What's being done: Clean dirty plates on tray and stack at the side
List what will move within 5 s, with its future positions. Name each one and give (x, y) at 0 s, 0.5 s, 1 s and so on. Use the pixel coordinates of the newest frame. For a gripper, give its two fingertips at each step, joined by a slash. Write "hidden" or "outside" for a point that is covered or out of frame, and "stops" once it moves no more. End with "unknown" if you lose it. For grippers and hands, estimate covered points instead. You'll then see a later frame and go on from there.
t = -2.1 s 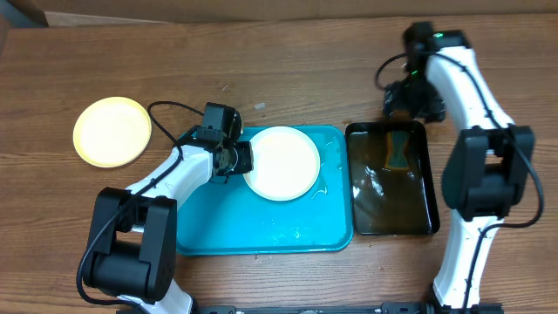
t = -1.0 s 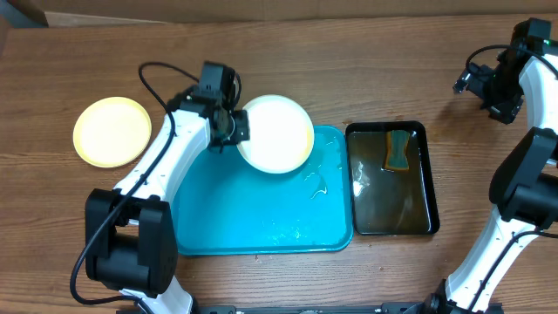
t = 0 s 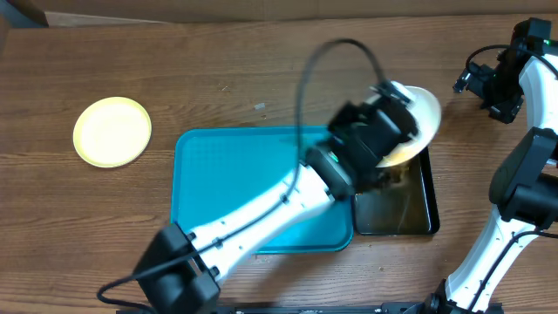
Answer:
white plate: (403, 126) (417, 95) (399, 106) (323, 114) (198, 90) (124, 109) (110, 126) (112, 131) stops
robot's left gripper: (361, 104)/(361, 104) (396, 76)/(397, 76) (376, 98)/(376, 98) (295, 90)/(295, 90) (141, 106)/(141, 105) (87, 135)/(87, 134) (75, 146)/(75, 146) (81, 145)/(109, 115) (138, 109)/(168, 89) (145, 108)/(175, 89) (145, 108)/(175, 89)

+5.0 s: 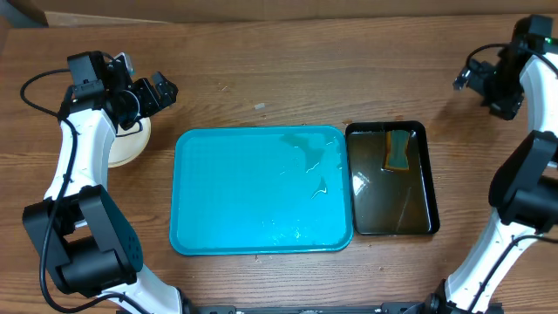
robot's left gripper: (145, 108)/(175, 89) (145, 108)/(175, 89) (145, 108)/(175, 89) (145, 108)/(176, 89) (145, 108)/(176, 89) (145, 108)/(176, 89) (145, 108)/(176, 89) (145, 108)/(176, 89) (145, 108)/(176, 89) (147, 110)/(178, 91) (148, 81)/(192, 70)
robot's right gripper: (455, 89)/(489, 111) (444, 31)/(492, 49) (490, 46)/(554, 63) (446, 121)/(496, 125) (428, 159)/(473, 157) (419, 169)/(463, 168) (409, 176)/(452, 176) stops

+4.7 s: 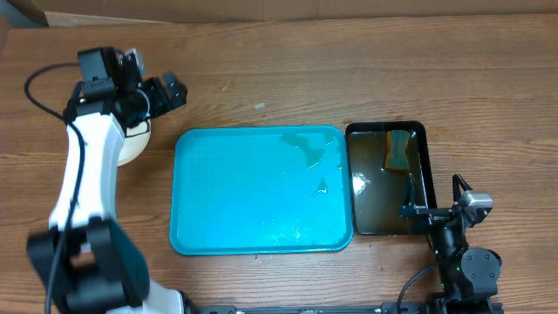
robot's left gripper: (151, 105)/(186, 88) (155, 123)/(197, 113) (160, 160)/(201, 155) (166, 182)/(206, 178) (163, 193)/(204, 188) (153, 187)/(197, 182) stops

